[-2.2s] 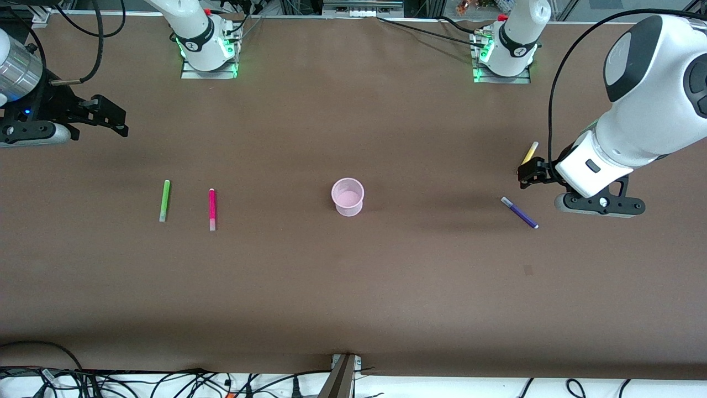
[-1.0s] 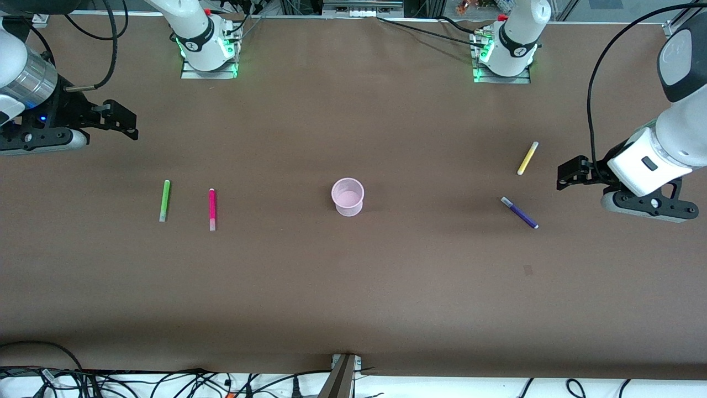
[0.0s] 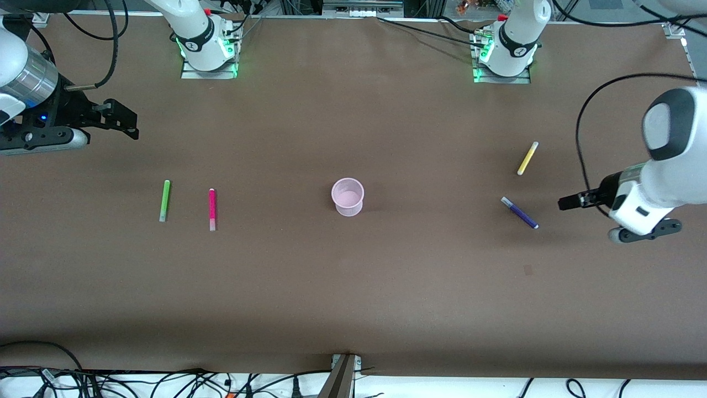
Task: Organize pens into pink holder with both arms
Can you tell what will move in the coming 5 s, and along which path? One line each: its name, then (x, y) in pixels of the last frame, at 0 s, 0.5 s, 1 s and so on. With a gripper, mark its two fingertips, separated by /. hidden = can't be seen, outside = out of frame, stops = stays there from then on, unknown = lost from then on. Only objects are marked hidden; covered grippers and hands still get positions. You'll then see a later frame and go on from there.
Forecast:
purple pen: (519, 212) (519, 212) (518, 213) (518, 214) (512, 213) (469, 201) (426, 189) (386, 189) (360, 196) stops
robot's left gripper: (561, 205)/(595, 198) (527, 213)/(552, 200) (519, 223)/(541, 208) (514, 229)/(533, 215) (521, 226)/(526, 223) (513, 220)/(518, 217) (445, 201)/(450, 198) (387, 198)/(392, 194) (361, 207)/(366, 204) stops

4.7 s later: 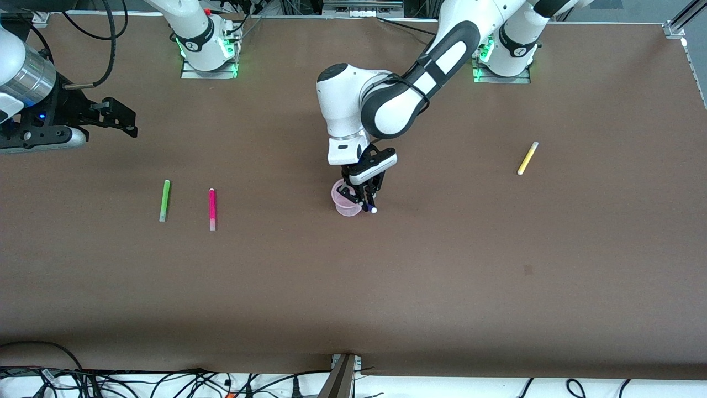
pink pen: (212, 209) (212, 209) (212, 209) (212, 209) (212, 209) (212, 209) (212, 209) (212, 209) (214, 209) (213, 205) (255, 183)
robot's left gripper: (365, 209)/(370, 206) (363, 207)/(368, 204) (354, 210)/(375, 197) (382, 228)/(409, 208) (452, 215)/(487, 197) (518, 193)/(558, 188) (552, 195)/(589, 197) (563, 195)/(602, 198) (580, 198)/(621, 199) (588, 188)/(627, 189) (583, 184)/(624, 186)
robot's right gripper: (90, 138)/(134, 134) (90, 138)/(134, 134) (90, 138)/(134, 134) (103, 150)/(145, 147) (125, 165)/(164, 162) (167, 184)/(198, 181) (189, 195)/(217, 194) (205, 199)/(227, 198) (209, 200)/(220, 200) (209, 198)/(215, 198) (228, 182)/(234, 183)

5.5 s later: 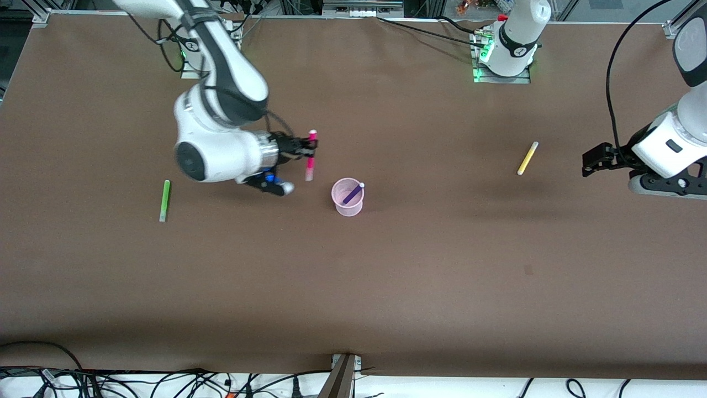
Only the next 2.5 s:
pink pen: (310, 155) (329, 163) (347, 171) (352, 183) (350, 192) (350, 192)
robot's left gripper: (584, 172)/(628, 177) (568, 168)/(611, 174) stops
robot's right gripper: (311, 142)/(316, 144) (352, 141)/(357, 143) (351, 160)/(356, 161) (350, 169)/(355, 170) (337, 175)/(359, 178) (271, 208)/(298, 210)

